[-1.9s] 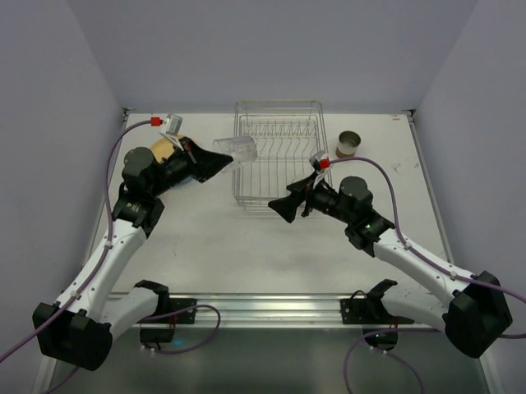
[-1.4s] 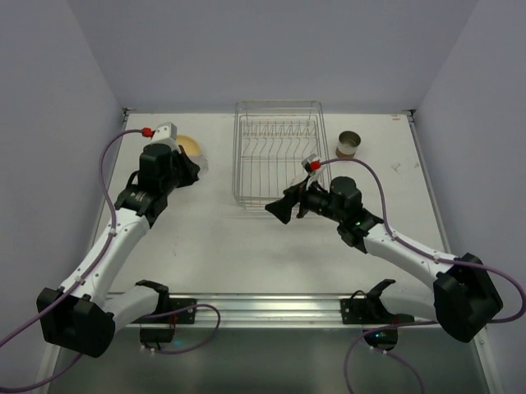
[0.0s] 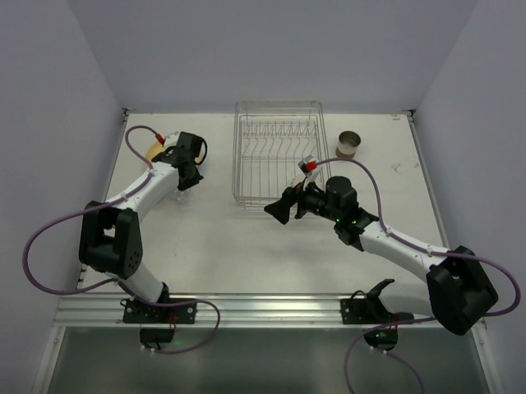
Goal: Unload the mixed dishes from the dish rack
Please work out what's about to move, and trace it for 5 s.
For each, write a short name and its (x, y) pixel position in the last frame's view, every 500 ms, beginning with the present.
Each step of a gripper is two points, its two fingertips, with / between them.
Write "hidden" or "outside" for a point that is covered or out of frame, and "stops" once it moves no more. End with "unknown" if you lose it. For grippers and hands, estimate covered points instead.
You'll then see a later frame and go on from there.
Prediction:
white bowl with dark stripes: (306, 190) (306, 190) (306, 190) (306, 190) (306, 190) (306, 190) (305, 190) (298, 189) (279, 189) stops
robot's left gripper: (188, 185)/(189, 184) (189, 184)/(192, 183) (190, 183)/(193, 182) (185, 178)/(193, 175) (180, 166)/(203, 156) (198, 160)/(223, 157) (210, 158)/(232, 159) (213, 159)/(235, 161) stops
robot's right gripper: (265, 207)/(281, 195) (265, 207)/(281, 195) (265, 208)/(281, 195) (265, 207)/(282, 194) (265, 194)/(286, 185) (272, 172)/(299, 168) (294, 182)/(321, 180) (291, 185)/(317, 183) (269, 187)/(293, 187) (273, 188)/(297, 190) (273, 186)/(295, 190)

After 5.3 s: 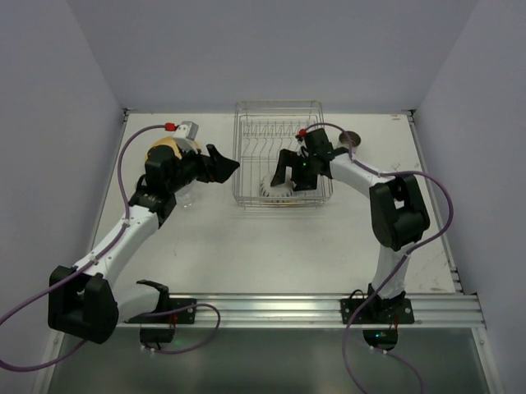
robot's left gripper: (218, 160)/(238, 163) (218, 161)/(239, 163) (219, 161)/(239, 163) (220, 162)/(241, 165) (224, 165)/(244, 168) (248, 171)/(268, 175) (257, 176)/(275, 172) (266, 176)/(282, 167) (272, 173)/(288, 163) stops
robot's right gripper: (273, 184)/(294, 189) (277, 168)/(296, 174) (278, 171)/(299, 177) (284, 175)/(306, 181) (284, 177)/(306, 182) (281, 178)/(302, 183) (279, 177)/(299, 182) (280, 178)/(300, 184) (281, 180)/(301, 188) (281, 179)/(300, 188) (279, 177)/(296, 187)

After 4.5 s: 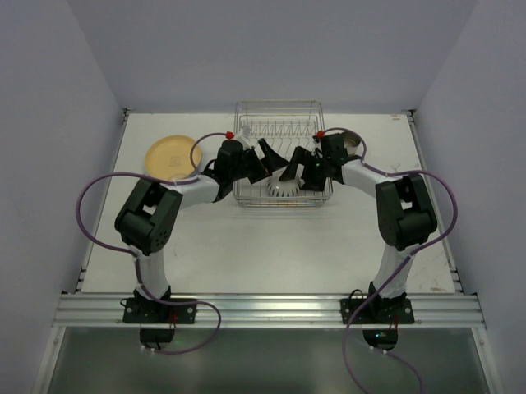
white bowl with dark stripes: (284, 183) (283, 183) (283, 183) (284, 184) (282, 184) (284, 182) (286, 177) (305, 158) hidden hidden (371, 201)
robot's left gripper: (273, 173)/(289, 163) (273, 172)/(289, 163) (272, 173)/(289, 164) (269, 168)/(286, 160) (265, 159)/(283, 152) (251, 150)/(272, 145) (230, 148)/(254, 144) (223, 153)/(249, 151) (220, 156)/(247, 156) (222, 158)/(248, 158) (227, 162)/(253, 162)
robot's right gripper: (281, 179)/(300, 188) (279, 177)/(296, 187) (283, 179)/(296, 188) (287, 176)/(299, 183) (281, 177)/(293, 180) (280, 176)/(293, 177) (282, 167)/(298, 167) (292, 143)/(310, 142) (332, 147)/(352, 148) (365, 166)/(383, 170) (367, 193)/(383, 195)

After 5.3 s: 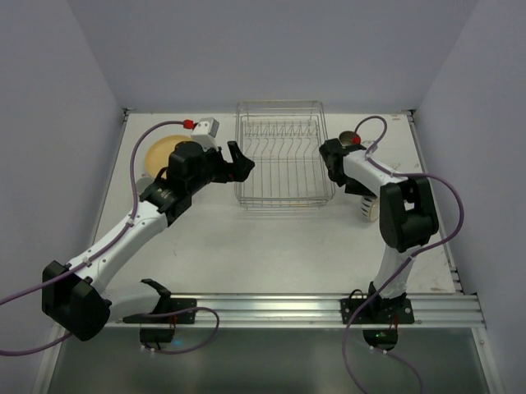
robot's left gripper: (228, 162)/(253, 163) (228, 162)/(253, 163) (228, 162)/(253, 163) (228, 162)/(253, 163) (229, 163)/(254, 163) (229, 163)/(254, 164) (229, 163)/(254, 164) (229, 164)/(254, 164) (225, 165)/(250, 165) (210, 199)/(235, 201) (209, 198)/(234, 203)
robot's right gripper: (366, 193)/(382, 195) (365, 192)/(381, 193) (353, 193)/(377, 196) (348, 195)/(365, 197) (351, 196)/(352, 197) (350, 192)/(363, 196) (352, 177)/(369, 184) (350, 169)/(377, 181) (342, 181)/(366, 189) (337, 189)/(358, 195) (332, 188)/(352, 192)

